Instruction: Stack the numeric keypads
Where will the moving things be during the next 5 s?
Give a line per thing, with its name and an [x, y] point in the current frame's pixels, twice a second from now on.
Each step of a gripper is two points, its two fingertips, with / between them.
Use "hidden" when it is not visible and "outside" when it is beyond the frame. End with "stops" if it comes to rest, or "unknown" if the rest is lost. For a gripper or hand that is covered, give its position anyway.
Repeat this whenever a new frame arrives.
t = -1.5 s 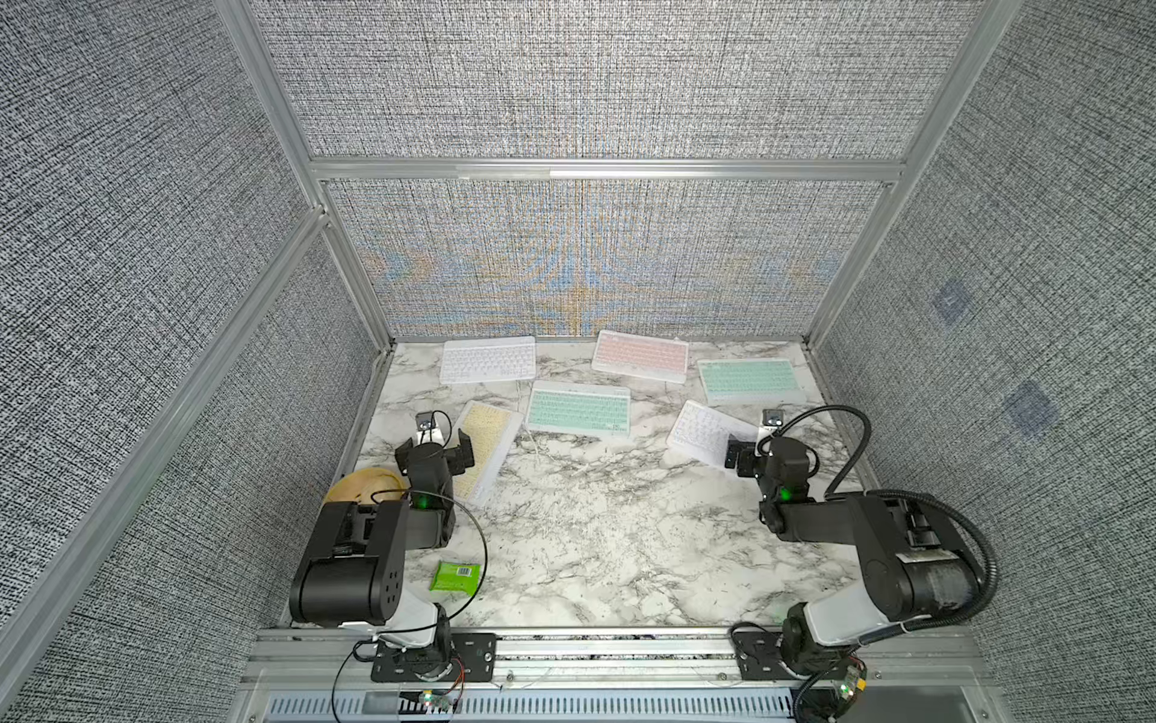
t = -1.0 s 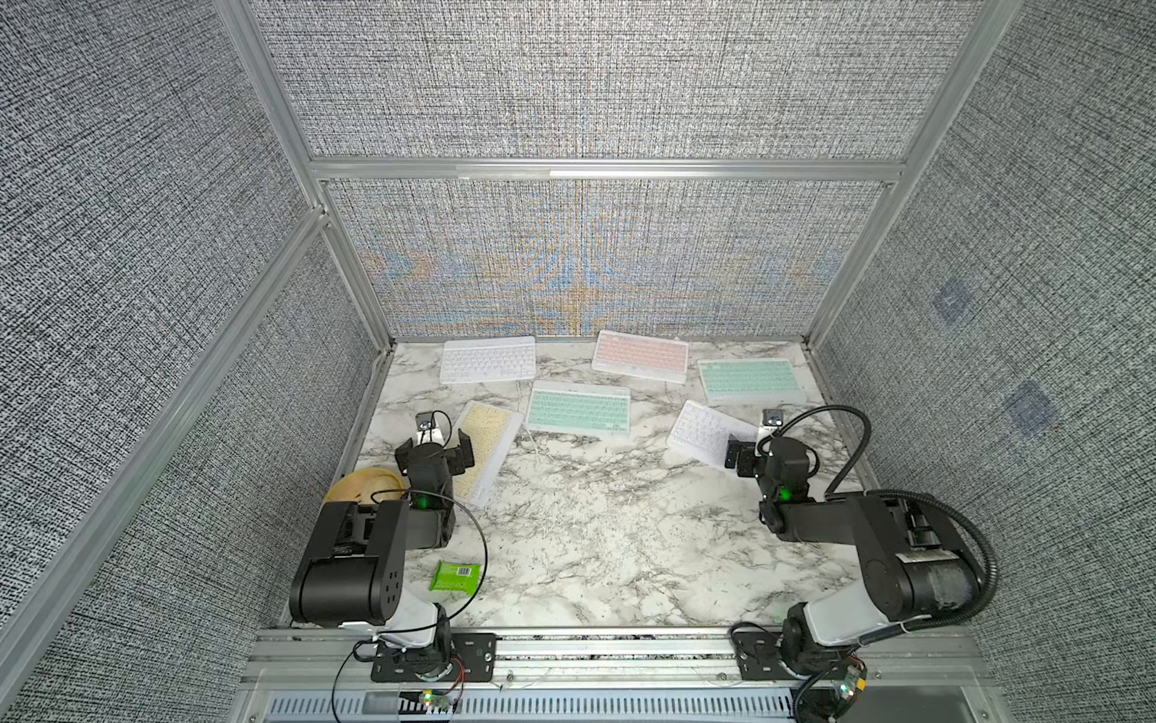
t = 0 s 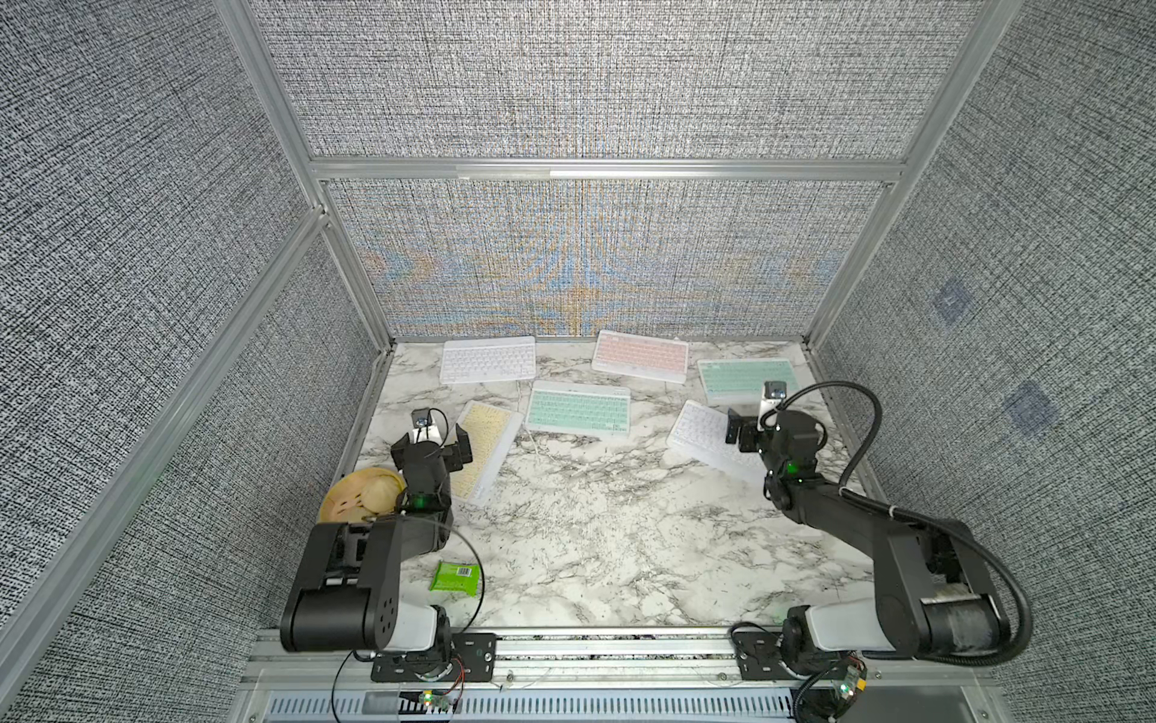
white keyboard: [728, 445] [728, 445] [728, 445] [728, 445] [728, 445] [728, 445] [728, 445] [719, 446] [670, 468] [638, 486] [636, 488]
robot's left gripper: [409, 436]/[456, 427] [433, 409]/[474, 394] [532, 464]/[562, 448] [559, 429]/[590, 415] [611, 402]/[647, 398] [661, 417]/[697, 420] [669, 434]/[706, 439] [658, 441]/[696, 447] [616, 468]/[656, 468] [567, 502]/[610, 494] [558, 486]/[602, 479]
robot's right gripper: [731, 413]/[776, 413] [661, 420]/[700, 412] [598, 491]/[629, 486] [611, 470]/[642, 476] [746, 430]/[787, 456] [758, 436]/[794, 463] [733, 435]/[767, 458] [711, 438]/[747, 457] [669, 456]/[706, 469] [640, 487]/[677, 499] [663, 470]/[704, 481]

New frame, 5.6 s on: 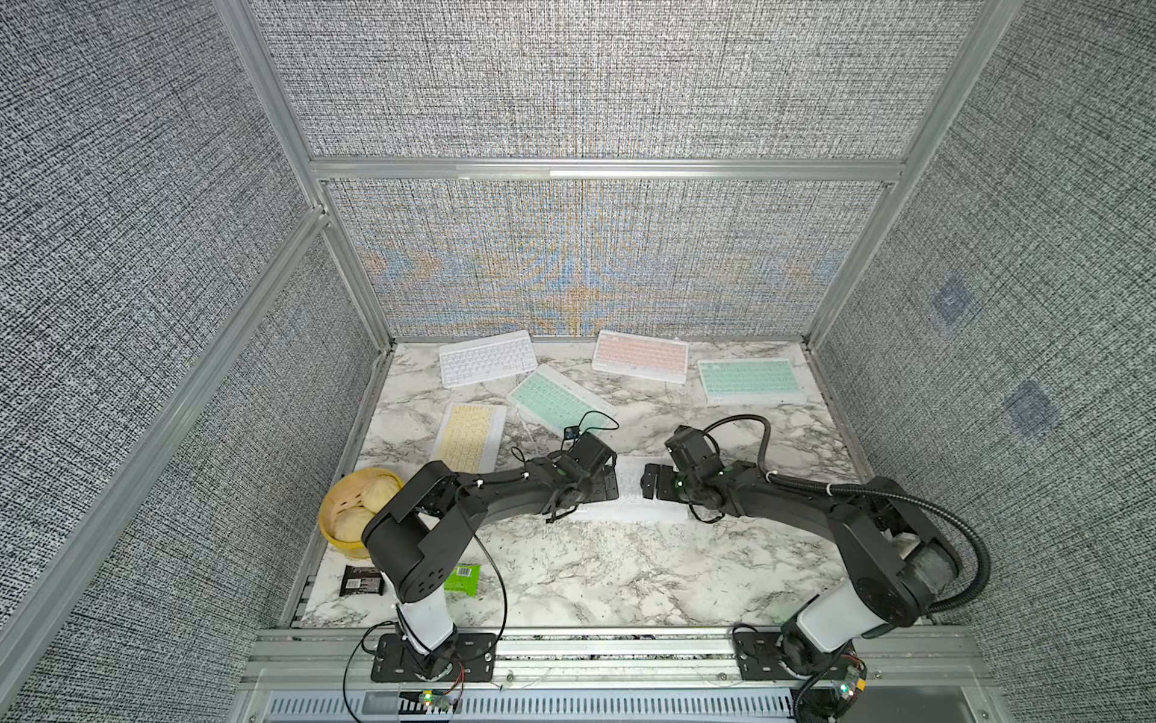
white keyboard: [632, 490] [627, 524] [625, 533] stops
mint green keyboard: [562, 405] [562, 405] [562, 405] [562, 405] [562, 405] [570, 410] [601, 425] [619, 423] stops
robot's left gripper: [570, 491]/[612, 485] [565, 526]/[609, 518] [539, 533]/[585, 519] [522, 441]/[568, 438] [513, 382]/[552, 380] [510, 381]/[547, 378] [552, 410]/[588, 405] [572, 426]/[609, 420] stops
robot's right gripper: [641, 484]/[681, 490] [643, 521]/[684, 525] [652, 534]/[695, 540] [630, 464]/[674, 468] [610, 436]/[650, 441] [601, 429]/[638, 438] [625, 429]/[660, 442] [642, 431]/[677, 444] [643, 428]/[678, 440] [650, 412]/[686, 424] [634, 419]/[669, 428]

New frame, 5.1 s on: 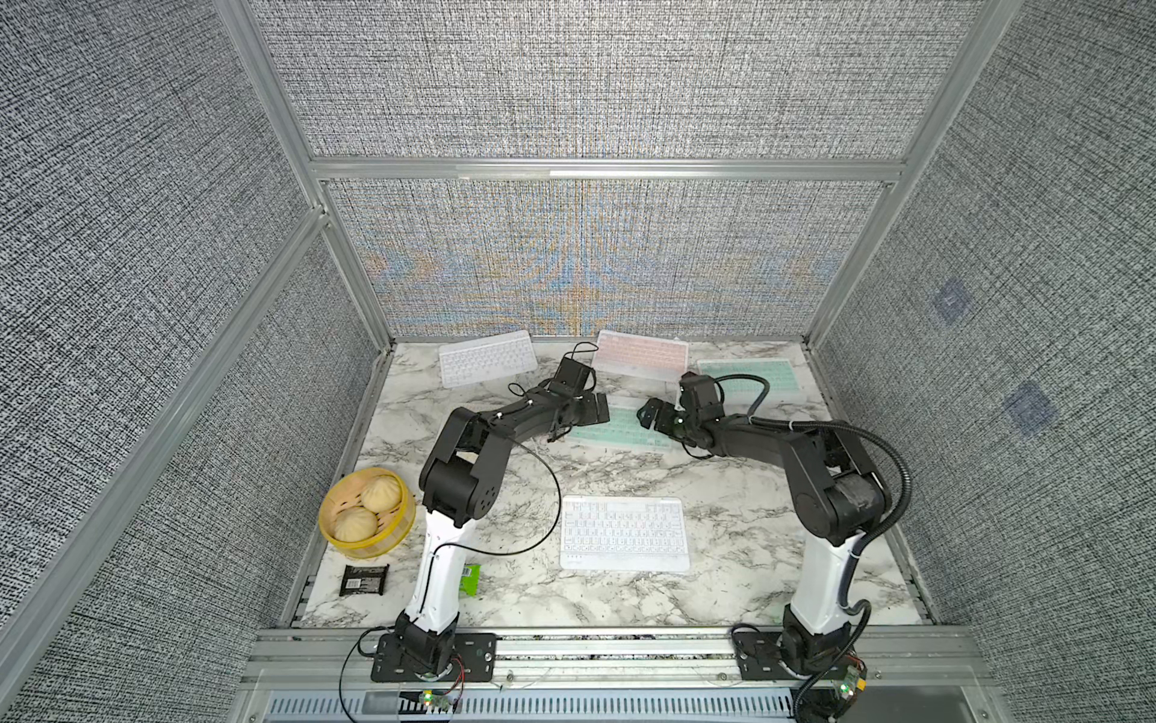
mint green keyboard: [621, 427] [622, 422] [623, 417] [625, 413] [631, 409] [637, 406] [641, 401] [640, 401] [620, 437] [614, 479] [613, 514]
robot's left gripper: [572, 419]/[609, 413] [559, 424]/[596, 415] [558, 415]/[592, 405] [576, 420]/[606, 409] [581, 423]/[609, 409] [594, 427]/[613, 412] [607, 409]/[611, 406] [604, 404]/[606, 402] [581, 440]/[582, 439] [580, 499]/[581, 497] [570, 522]/[571, 521]
robot's right gripper: [635, 414]/[666, 428] [637, 404]/[655, 424] [631, 405]/[636, 425] [634, 413]/[637, 432] [641, 415]/[644, 429] [644, 416]/[646, 430] [645, 417]/[648, 431] [646, 407]/[654, 433] [672, 446]/[695, 465] [671, 497]/[706, 511] [664, 511]/[702, 525]

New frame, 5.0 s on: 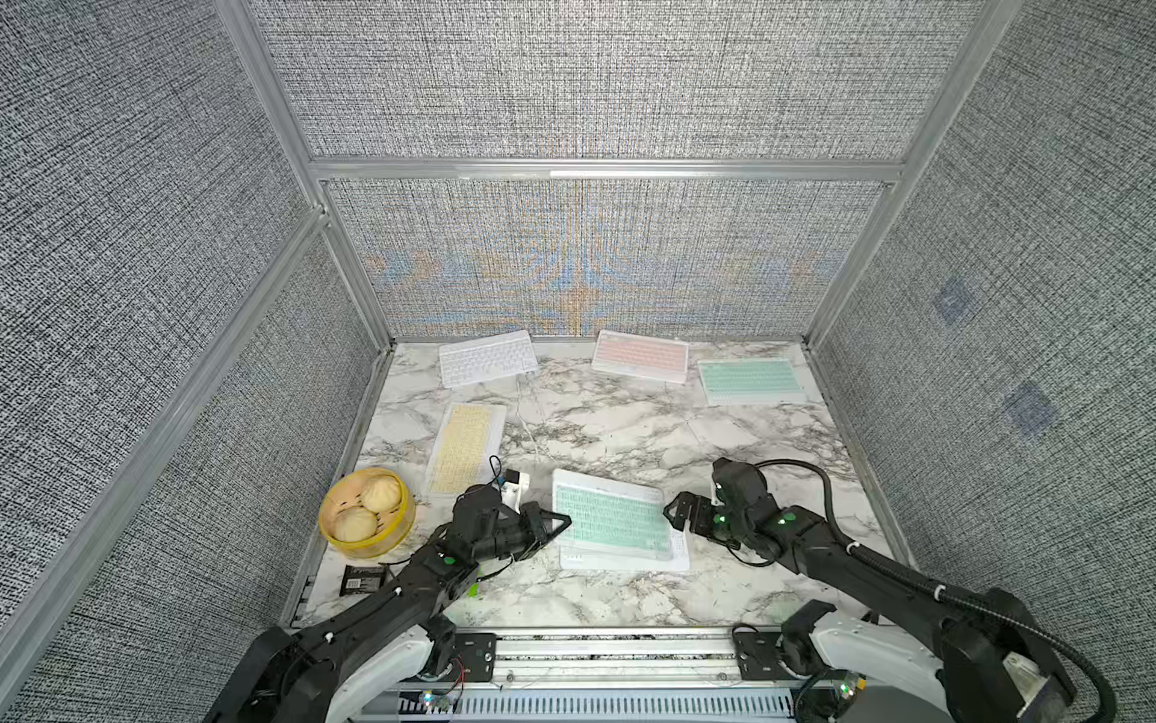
yellow keyboard: [464, 450] [464, 450] [464, 450] [464, 450] [464, 450] [464, 450] [464, 450] [464, 450] [474, 449] [505, 444] [540, 439]
robot's left gripper: [568, 522]/[570, 521] [577, 528]/[578, 527] [582, 533]/[583, 532] [575, 542]/[592, 525] [565, 544]/[587, 525] [546, 526]/[579, 508] [471, 459]/[516, 445] [429, 451]/[467, 429] [429, 457]/[463, 432] [486, 449]/[513, 423] [492, 466]/[520, 439]
robot's right gripper: [665, 511]/[702, 525] [656, 514]/[693, 527] [645, 509]/[682, 521] [646, 512]/[684, 524] [645, 511]/[684, 522] [644, 511]/[684, 521] [652, 497]/[695, 504] [650, 486]/[694, 491] [646, 478]/[688, 484] [641, 470]/[681, 477] [633, 465]/[672, 471]

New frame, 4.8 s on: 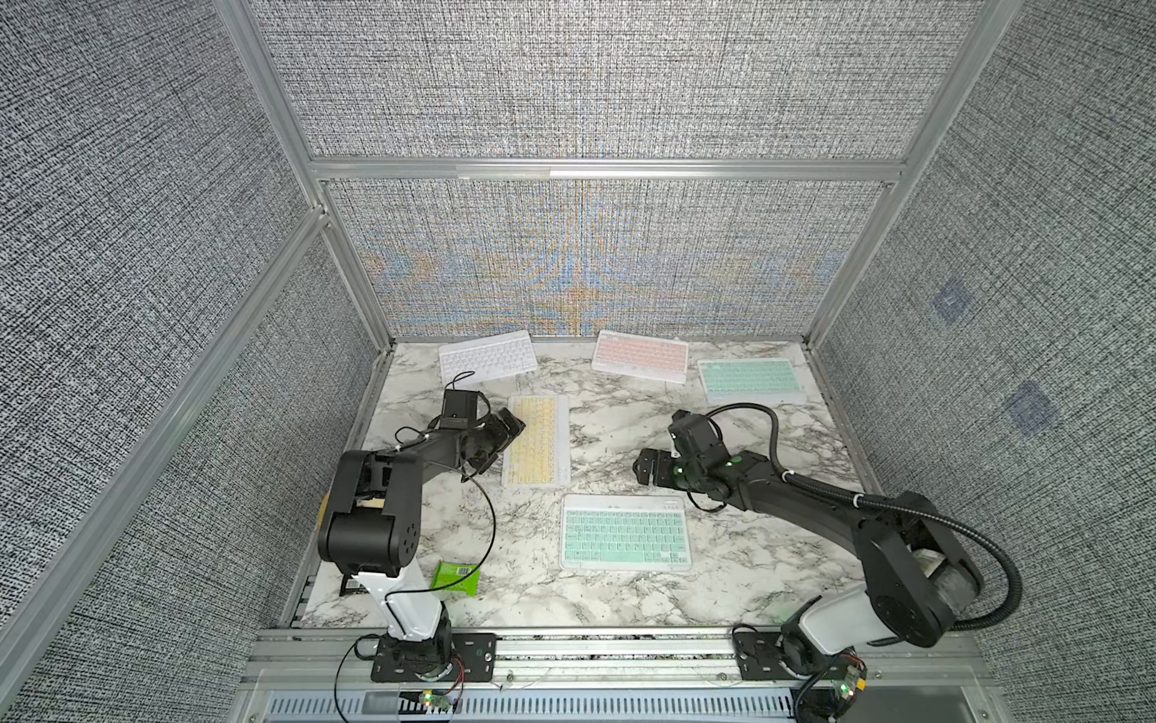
yellow keyboard: [536, 439] [546, 439] [576, 428] [587, 423] [590, 428] [599, 435] [607, 443] [594, 447] [581, 451] [571, 454] [570, 454]
robot's left gripper: [498, 454]/[524, 425] [512, 467]/[542, 444] [574, 457]/[604, 436] [526, 418]/[564, 407] [525, 393]/[560, 385] [540, 414]/[574, 406] [548, 443]/[584, 431] [555, 442]/[591, 431] [563, 450]/[596, 432] [589, 429]/[610, 409] [515, 482]/[552, 461]
robot's right gripper: [636, 466]/[675, 472] [631, 465]/[669, 472] [632, 458]/[670, 466] [622, 442]/[657, 455] [608, 435]/[641, 450] [607, 419]/[638, 433] [632, 430]/[665, 444] [623, 433]/[657, 443] [626, 421]/[657, 432] [618, 426]/[638, 441] [604, 436]/[634, 446]

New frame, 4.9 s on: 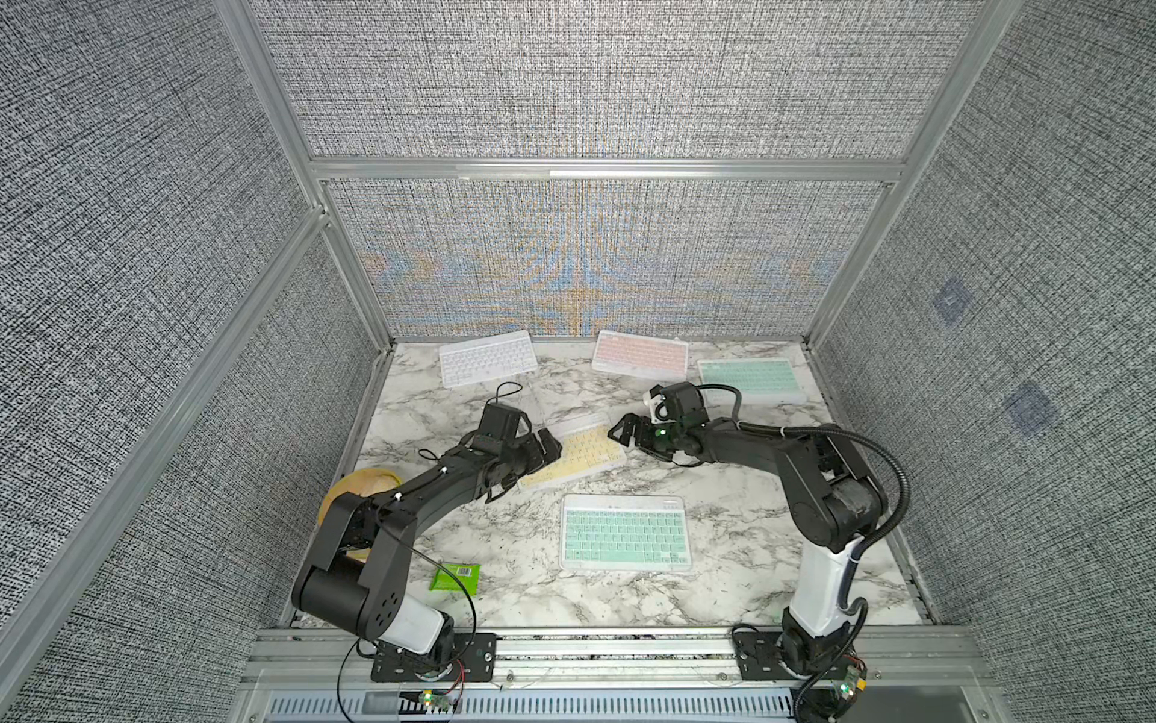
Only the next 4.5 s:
yellow keyboard: [571, 454] [567, 454] [573, 443] [587, 430] [577, 433] [560, 434] [536, 434] [536, 434] [547, 433] [573, 428]
robot's left gripper: [526, 466]/[561, 446] [510, 486]/[547, 465] [526, 464]/[557, 441] [546, 452]/[566, 427] [552, 447]/[564, 420] [580, 446]/[588, 422] [507, 442]/[538, 419] [456, 469]/[496, 451] [487, 452]/[523, 437] [530, 445]/[566, 435]
robot's right gripper: [610, 433]/[639, 446] [585, 438]/[618, 444] [588, 432]/[621, 437] [607, 411]/[636, 422] [615, 408]/[643, 419] [602, 424]/[622, 439] [599, 432]/[626, 444] [572, 438]/[605, 444] [568, 440]/[602, 443] [598, 441]/[633, 444]

